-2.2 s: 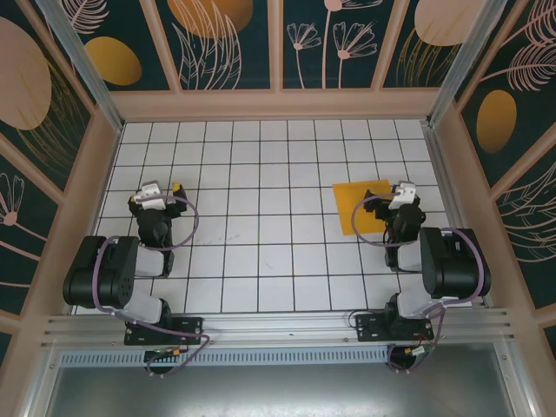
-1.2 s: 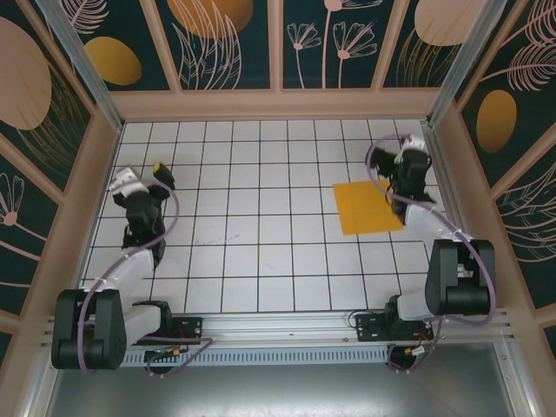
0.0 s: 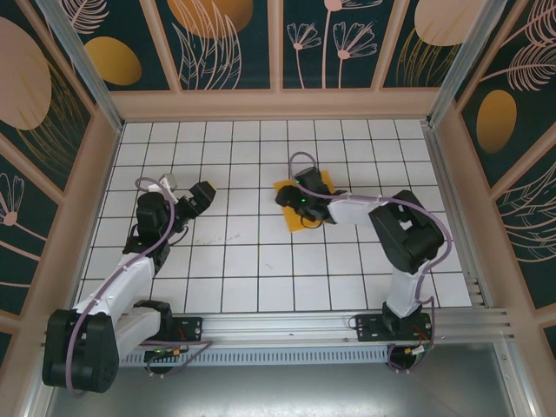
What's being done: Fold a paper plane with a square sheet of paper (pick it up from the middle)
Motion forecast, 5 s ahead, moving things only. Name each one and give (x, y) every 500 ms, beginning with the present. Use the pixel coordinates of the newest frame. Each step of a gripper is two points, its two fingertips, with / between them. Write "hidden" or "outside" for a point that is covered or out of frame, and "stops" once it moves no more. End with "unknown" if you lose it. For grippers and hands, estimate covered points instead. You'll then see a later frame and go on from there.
orange square paper sheet: (308, 201) (300, 203) (287, 221) (284, 224) stops
robot's left gripper: (197, 198)/(212, 186) (209, 205)/(226, 194) (215, 205)/(232, 195) (217, 205)/(234, 195) (217, 207)/(235, 196) (210, 212)/(230, 199) stops
robot's right gripper: (282, 199)/(301, 208) (308, 183)/(324, 194) (293, 212)/(312, 221) (280, 204)/(298, 208) (280, 203)/(296, 211) (269, 195)/(295, 200) (269, 217)/(298, 218) (271, 221)/(299, 223) (272, 221)/(299, 222) (274, 221)/(298, 222) (266, 218)/(295, 219)

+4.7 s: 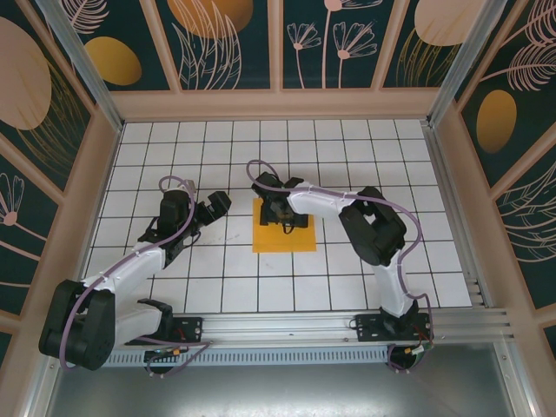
orange square paper sheet: (283, 224) (283, 224) (283, 224) (283, 224) (283, 224) (283, 224) (281, 223) (274, 220) (266, 212) (274, 219) (280, 222)
robot's left gripper: (206, 211)/(227, 198) (206, 211)/(227, 198) (206, 211)/(227, 198) (206, 214)/(227, 201) (207, 215)/(228, 202) (207, 215)/(227, 202) (207, 215)/(227, 202) (206, 216)/(227, 203) (206, 214)/(227, 201) (219, 214)/(237, 203) (235, 212)/(246, 206)
robot's right gripper: (271, 220)/(298, 221) (266, 220)/(295, 221) (268, 220)/(295, 221) (266, 220)/(295, 220) (267, 221)/(296, 221) (269, 220)/(294, 220) (271, 218)/(291, 219) (268, 214)/(280, 215) (266, 196)/(274, 201) (280, 212)/(293, 218) (288, 214)/(304, 220)

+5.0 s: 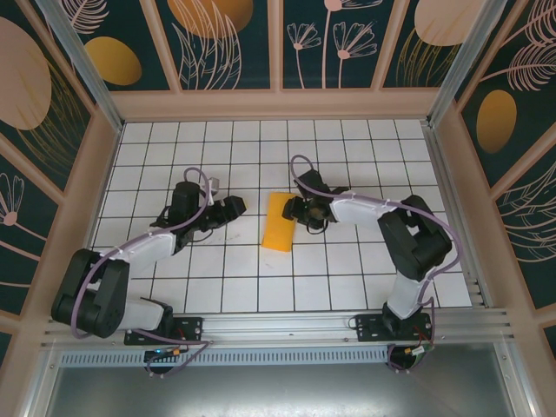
robot's left gripper: (236, 212)/(246, 206) (242, 212)/(253, 206) (242, 212)/(253, 206) (243, 212)/(253, 206) (243, 211)/(254, 205) (243, 212)/(254, 206) (256, 210)/(258, 208) (274, 209)/(275, 209) (274, 215)/(275, 215) stops
robot's right gripper: (288, 214)/(304, 220) (289, 215)/(306, 222) (290, 215)/(306, 222) (290, 216)/(307, 222) (291, 216)/(307, 222) (291, 216)/(307, 222) (291, 216)/(307, 222) (291, 216)/(307, 222) (291, 216)/(307, 222) (297, 208)/(308, 214) (282, 220)/(282, 220)

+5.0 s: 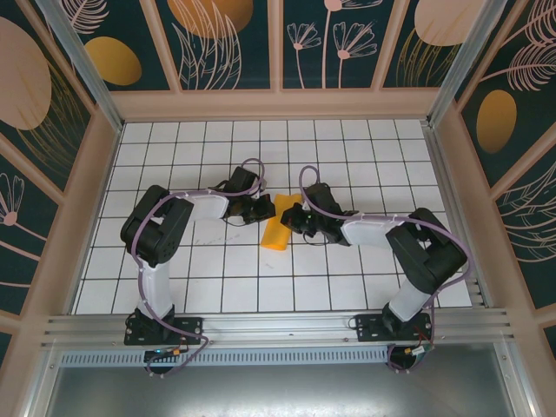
robot's right gripper: (282, 220)/(282, 220) (291, 236)/(291, 236) (284, 231)/(284, 231) (288, 241)/(288, 241) (283, 245)/(283, 245) (282, 245)/(282, 245) (285, 238)/(285, 238) (292, 221)/(292, 221) (293, 224)/(293, 224) (295, 216)/(295, 216) (295, 205)/(295, 205)

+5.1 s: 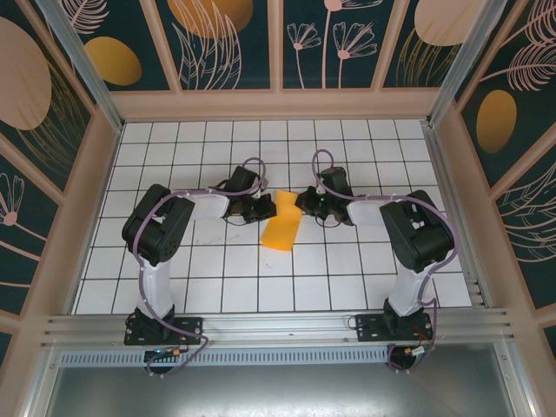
robot's right gripper: (296, 203)/(296, 203) (297, 208)/(298, 208) (300, 202)/(300, 202) (299, 193)/(299, 194) (300, 197)/(301, 197) (301, 196)/(301, 197) (302, 191)/(302, 191) (283, 230)/(283, 230) (288, 244)/(288, 244) (287, 247)/(288, 247) (306, 209)/(306, 209)

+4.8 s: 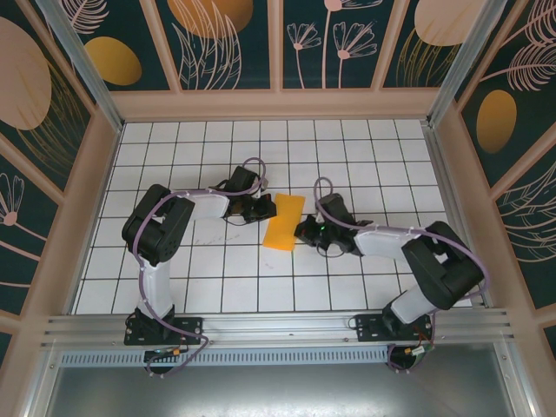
robot's left gripper: (275, 215)/(275, 215) (275, 215)/(275, 215) (275, 215)/(275, 215) (263, 210)/(264, 210) (254, 211)/(264, 207) (258, 224)/(273, 218) (266, 218)/(280, 212) (278, 220)/(284, 217) stops
robot's right gripper: (296, 234)/(296, 234) (300, 192)/(300, 193) (302, 199)/(302, 199) (283, 219)/(286, 221) (287, 238)/(291, 240) (290, 238)/(295, 240) (298, 227)/(302, 230) (299, 227)/(303, 230) (289, 223)/(297, 224) (266, 243)/(279, 233) (268, 242)/(278, 234)

